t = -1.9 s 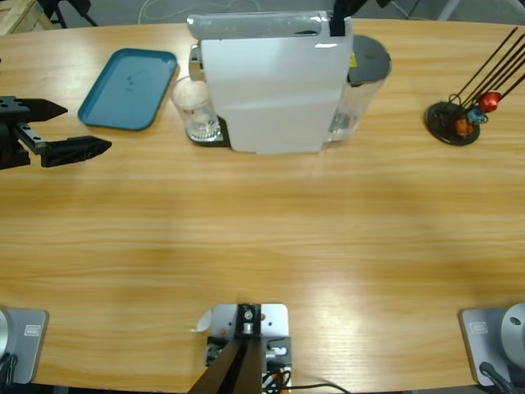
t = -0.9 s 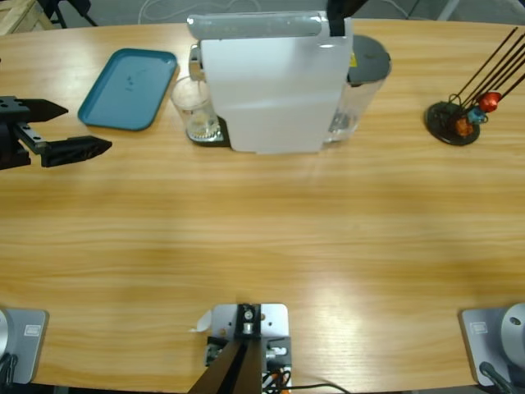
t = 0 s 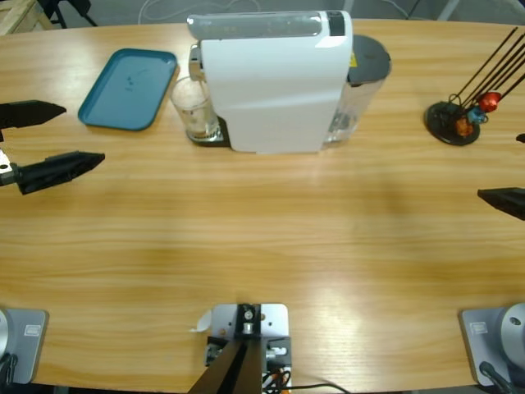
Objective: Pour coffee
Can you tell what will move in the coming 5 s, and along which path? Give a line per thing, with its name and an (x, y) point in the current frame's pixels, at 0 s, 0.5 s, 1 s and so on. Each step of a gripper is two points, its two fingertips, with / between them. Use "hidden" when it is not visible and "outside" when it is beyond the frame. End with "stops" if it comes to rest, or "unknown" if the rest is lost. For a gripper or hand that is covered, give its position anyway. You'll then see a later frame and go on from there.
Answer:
robot's left gripper: (42, 111)/(78, 160) (45, 111)/(81, 161) (49, 115)/(84, 164) (49, 115)/(84, 164) (49, 117)/(85, 166) (51, 118)/(86, 166) (56, 120)/(91, 168) (58, 122)/(93, 169) (58, 123)/(93, 170) (63, 120)/(98, 165) (67, 117)/(103, 161)
robot's right gripper: (464, 125)/(495, 77) (450, 128)/(480, 81) (449, 128)/(479, 82) (449, 130)/(477, 82) (444, 129)/(472, 82) stops

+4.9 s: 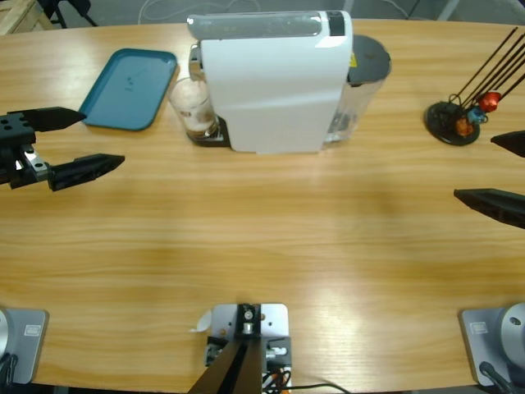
clear drinking glass: (195, 108) (195, 108) (195, 108) (195, 108) (195, 108) (194, 107) (170, 98) (83, 71) (110, 97) stops
robot's left gripper: (65, 118)/(100, 162) (98, 106)/(134, 143) (150, 106)/(184, 137) (158, 102)/(192, 130) (162, 86)/(197, 113) (182, 93)/(196, 104) (181, 96)/(193, 105) (70, 61)/(85, 66) (96, 88)/(109, 91) (91, 90)/(127, 98) (26, 77)/(68, 92)
robot's right gripper: (444, 129)/(472, 83) (444, 129)/(471, 84) (442, 134)/(468, 87) (439, 138)/(464, 91) (437, 137)/(463, 90) (437, 137)/(463, 90) (436, 135)/(461, 88) (434, 135)/(460, 89) stops

